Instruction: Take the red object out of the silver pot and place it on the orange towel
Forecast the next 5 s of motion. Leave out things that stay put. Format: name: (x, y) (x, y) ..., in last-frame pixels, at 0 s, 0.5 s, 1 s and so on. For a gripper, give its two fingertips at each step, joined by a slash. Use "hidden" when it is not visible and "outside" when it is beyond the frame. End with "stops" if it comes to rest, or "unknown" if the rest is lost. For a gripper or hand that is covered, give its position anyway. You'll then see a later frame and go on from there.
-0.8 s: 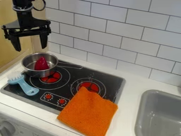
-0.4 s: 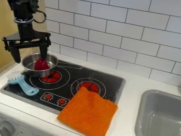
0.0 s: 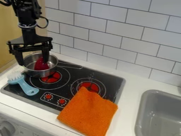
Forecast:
red pear-shaped toy: (42, 65) (42, 64) (42, 64) (43, 63) (44, 58) (52, 54) (64, 56) (84, 77) (91, 94) (92, 101) (94, 106)
black robot gripper: (21, 65)/(46, 63) (26, 66)/(48, 64) (31, 67)/(50, 65) (34, 67)/(52, 65) (35, 61)/(53, 59) (42, 57)/(61, 55) (54, 59)/(74, 57) (72, 77)/(94, 79) (80, 93)/(102, 96) (81, 100)/(104, 104) (83, 106)/(105, 109)

